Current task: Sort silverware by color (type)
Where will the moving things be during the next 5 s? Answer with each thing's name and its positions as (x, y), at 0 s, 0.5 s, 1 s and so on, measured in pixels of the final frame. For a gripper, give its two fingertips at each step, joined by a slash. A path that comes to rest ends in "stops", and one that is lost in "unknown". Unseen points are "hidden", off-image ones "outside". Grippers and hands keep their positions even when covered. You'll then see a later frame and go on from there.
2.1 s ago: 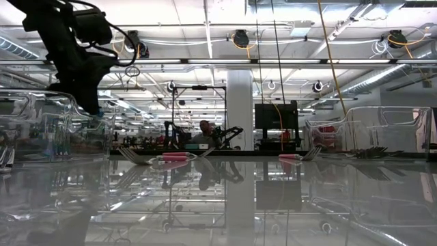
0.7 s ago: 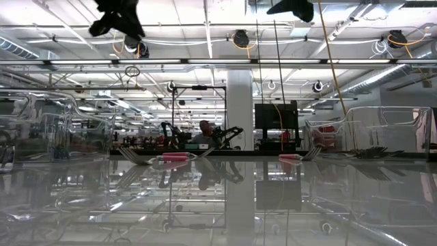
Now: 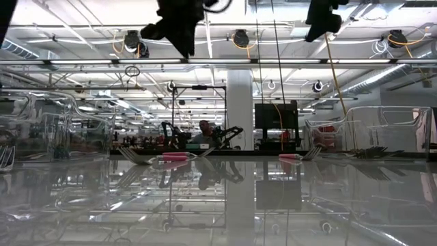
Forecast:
robot's left gripper: (187, 58)/(191, 56) (181, 86)/(186, 85) (186, 101)/(191, 99) (188, 100)/(193, 99) (173, 115)/(184, 116) (164, 124)/(174, 127) (164, 93)/(172, 93) (152, 56)/(160, 53) (163, 102)/(174, 98) (167, 149)/(181, 148) (159, 156)/(173, 156)
robot's right gripper: (308, 21)/(309, 39) (321, 44)/(323, 57) (333, 35)/(340, 51) (312, 19)/(326, 38) (308, 16)/(320, 36) (318, 11)/(329, 33) (326, 3)/(335, 27) outside/(335, 25) (318, 1)/(327, 25) stops

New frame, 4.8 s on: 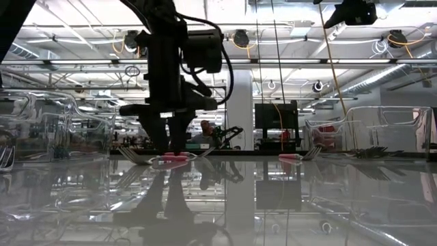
pink-handled fork: (156, 159) (159, 159) (169, 146) (199, 81) (220, 27) (215, 8) (213, 1) (213, 1) (220, 3) (234, 2) hidden
robot's left gripper: (163, 155)/(177, 155) (163, 170)/(177, 171) (167, 169)/(171, 169) (205, 99)/(208, 99) (228, 25)/(231, 24) outside outside outside outside outside outside
robot's right gripper: (316, 0)/(326, 24) (313, 4)/(324, 27) (309, 7)/(320, 28) (294, 6)/(306, 26) outside/(292, 20) outside outside outside outside outside outside

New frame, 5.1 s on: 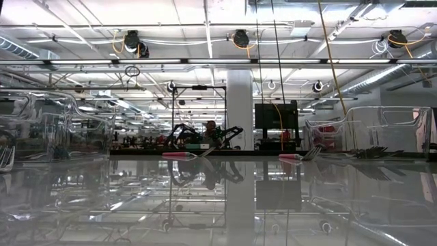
robot's left gripper: outside outside (122, 25)/(124, 18) (113, 0)/outside outside outside outside outside outside outside outside

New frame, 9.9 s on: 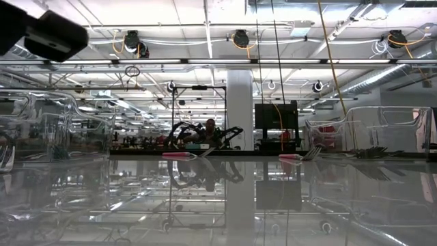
pink-handled fork: (4, 164) (4, 164) (4, 164) hidden (2, 180) hidden hidden hidden hidden hidden hidden
robot's left gripper: outside (26, 114)/outside (12, 148)/outside (3, 179)/outside (3, 194)/outside (15, 164)/(8, 164) (120, 44)/(117, 43) outside outside outside outside

